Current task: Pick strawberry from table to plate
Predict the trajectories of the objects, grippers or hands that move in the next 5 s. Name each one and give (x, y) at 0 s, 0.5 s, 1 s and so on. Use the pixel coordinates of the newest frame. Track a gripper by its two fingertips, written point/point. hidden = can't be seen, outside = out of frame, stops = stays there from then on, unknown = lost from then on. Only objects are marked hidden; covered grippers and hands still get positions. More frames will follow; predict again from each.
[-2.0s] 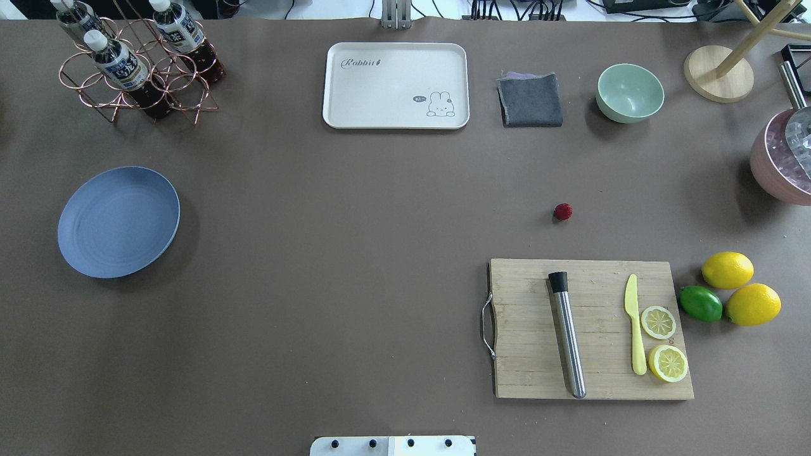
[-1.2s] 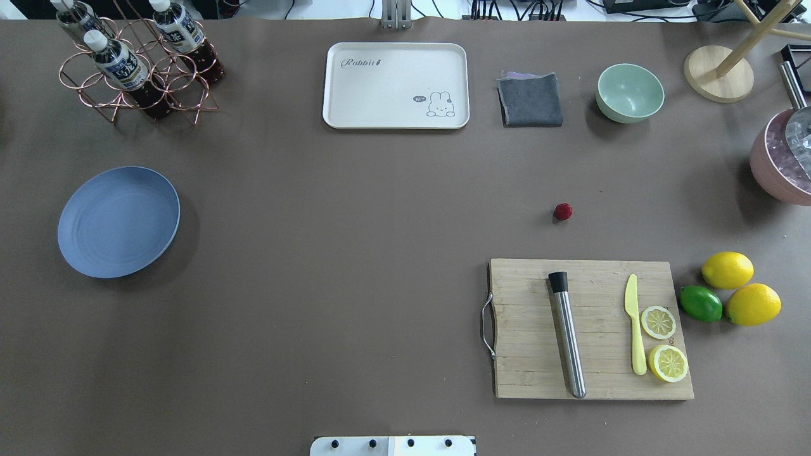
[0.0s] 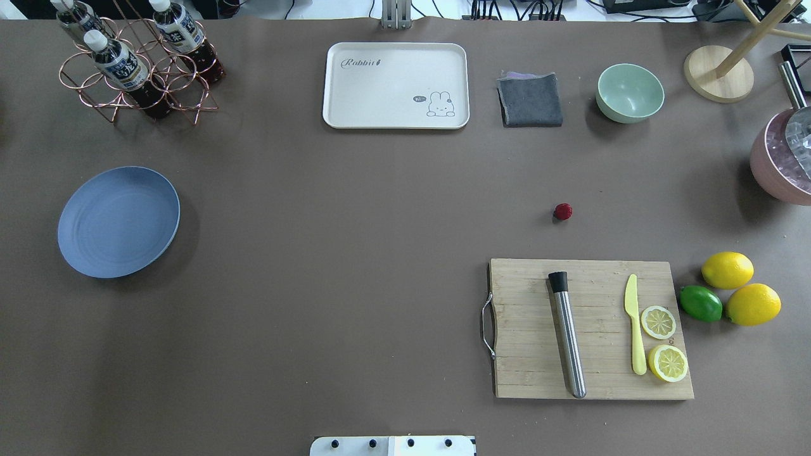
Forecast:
blue plate: (119, 222) (119, 222) (119, 222) (119, 222) (119, 222) (119, 222) (119, 222) (121, 225) (131, 221) (195, 199) (292, 191)
robot's left gripper: outside outside outside outside/(30, 195) (32, 202)/(65, 205) (40, 205)/(70, 208) (55, 212)/(80, 216) (63, 214)/(80, 217) (79, 210)/(80, 210) (139, 196)/(140, 196) (251, 186)/(252, 186)
robot's right gripper: outside outside (722, 170)/(767, 161) (685, 174)/(729, 165) stops

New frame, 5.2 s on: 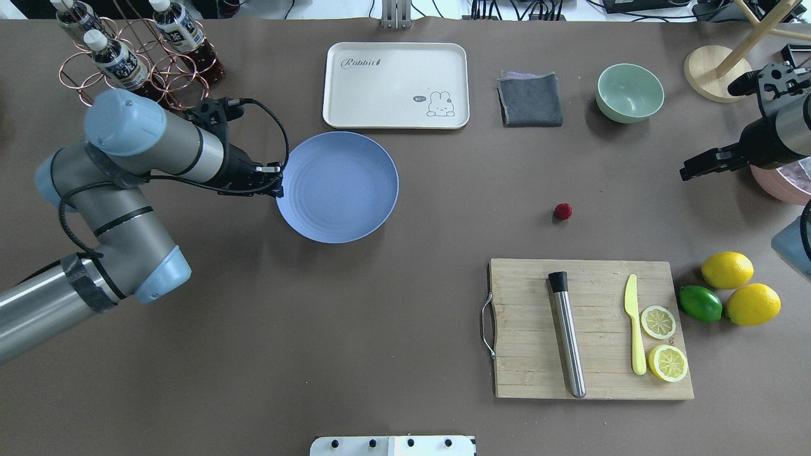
blue plate: (337, 187) (357, 199) (377, 211) (390, 219) stops
robot's left gripper: (280, 194)/(282, 194) (321, 221)/(322, 220) (321, 222)/(334, 219) (235, 198)/(277, 191) (58, 164)/(104, 167) outside outside stops
robot's right gripper: (683, 175)/(728, 165) (684, 175)/(729, 166) (682, 176)/(726, 167) (639, 177)/(684, 172) (586, 186)/(631, 184) (539, 191)/(585, 190) (528, 203)/(572, 202) (532, 205)/(573, 202) (542, 206)/(576, 204) (546, 207)/(574, 206) (546, 206)/(561, 205)

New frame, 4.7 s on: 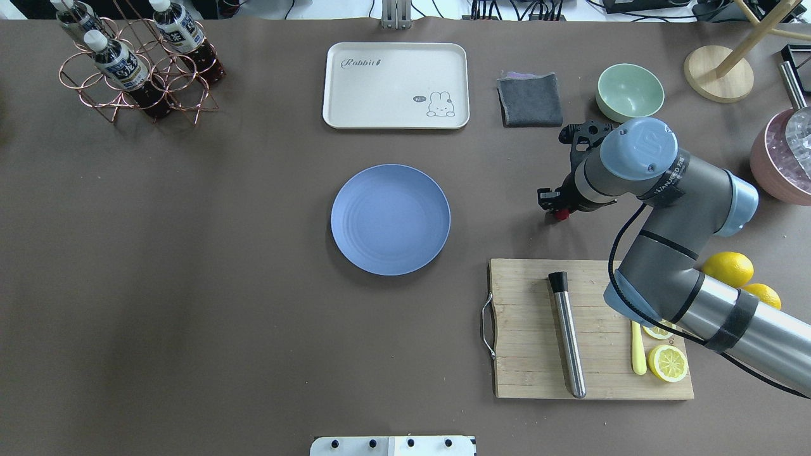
red strawberry: (563, 212) (539, 205) (476, 197) (424, 209) hidden hidden hidden hidden (394, 220) stops
robot's right gripper: (550, 208)/(568, 207) (535, 202)/(550, 202) (463, 191)/(479, 193) (393, 207)/(408, 211) (388, 212)/(403, 215) (389, 215)/(404, 218) (385, 215)/(408, 219) (373, 202)/(418, 211) (443, 148)/(490, 153) (613, 111)/(660, 108) (791, 125)/outside

